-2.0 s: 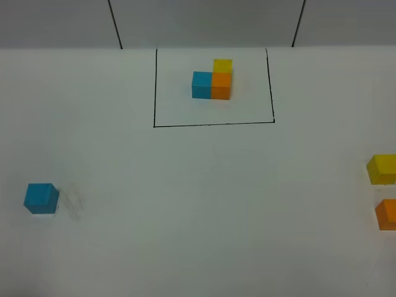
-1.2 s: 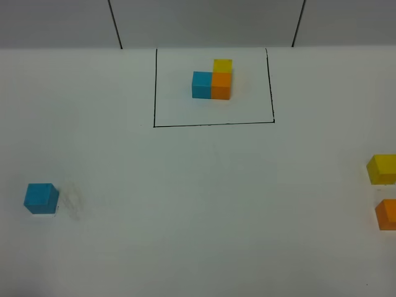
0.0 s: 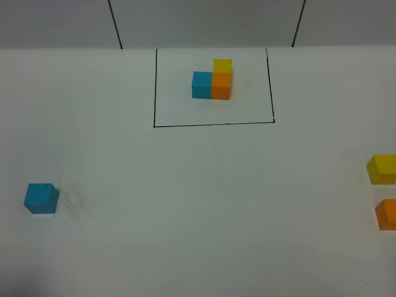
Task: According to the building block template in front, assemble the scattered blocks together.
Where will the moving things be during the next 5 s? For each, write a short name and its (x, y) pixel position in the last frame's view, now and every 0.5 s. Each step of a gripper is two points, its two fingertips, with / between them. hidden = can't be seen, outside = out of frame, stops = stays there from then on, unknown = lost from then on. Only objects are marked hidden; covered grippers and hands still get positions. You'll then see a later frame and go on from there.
blue cube: (41, 199) (41, 199) (41, 199) (41, 199) (41, 199) (96, 185) (150, 172) (197, 165) (211, 184) stops
left gripper: outside outside (26, 179)/(0, 179) (43, 190)/(8, 191) (65, 205)/(19, 207) (112, 196)/(81, 188) (159, 187)/(143, 170) (200, 184)/(196, 159) (215, 206)/(211, 175) (213, 205)/(211, 170) (202, 188)/(202, 151)

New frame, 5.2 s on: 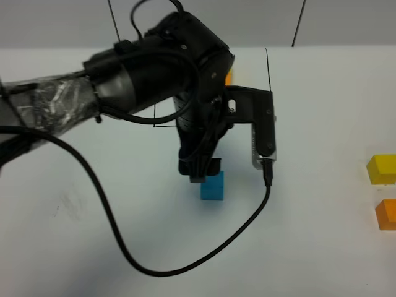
left gripper: (198, 181)/(199, 144) (116, 121)/(94, 104) outside outside outside outside outside outside outside outside outside

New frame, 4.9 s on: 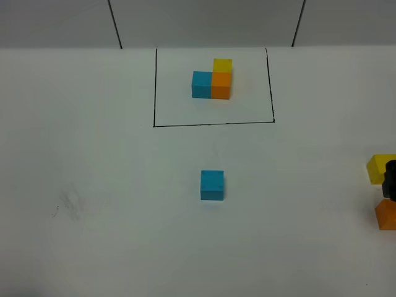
orange cube: (390, 215) (390, 215) (390, 215) (373, 205) (344, 189) (309, 185) (274, 182) (238, 178) (235, 180) (235, 185) (235, 186)
right gripper: (389, 198)/(395, 199) (377, 211)/(395, 212) (376, 219)/(395, 220) (363, 214)/(380, 207) (335, 203)/(353, 183) (304, 202)/(314, 178) (273, 200)/(276, 174) (243, 199)/(238, 170) (241, 202)/(235, 172) (241, 207)/(235, 176) (240, 213)/(235, 171)

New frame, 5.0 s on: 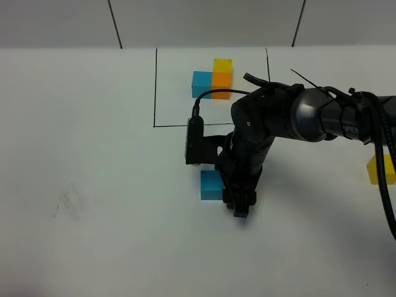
yellow cube: (383, 170) (383, 170) (383, 170) (383, 170) (386, 169) (365, 160) (303, 135) (252, 147) (241, 153) (239, 163) (239, 167)
right gripper: (239, 213)/(235, 170) (298, 124)/(333, 105) (371, 146)/(391, 145) (369, 169)/(395, 169) (373, 170)/(395, 170) (352, 161)/(375, 161) (288, 134)/(317, 136) (238, 145)/(267, 147) (228, 152)/(256, 154) (225, 163)/(253, 164) (225, 168)/(253, 169)

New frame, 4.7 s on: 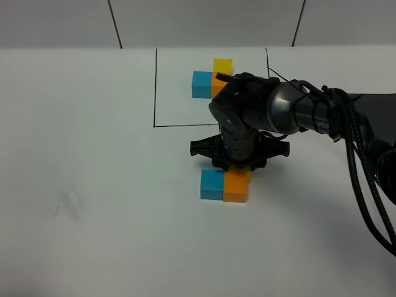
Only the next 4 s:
right gripper: (226, 169)/(254, 169) (225, 168)/(252, 169) (212, 167)/(261, 168) outside outside outside outside outside outside

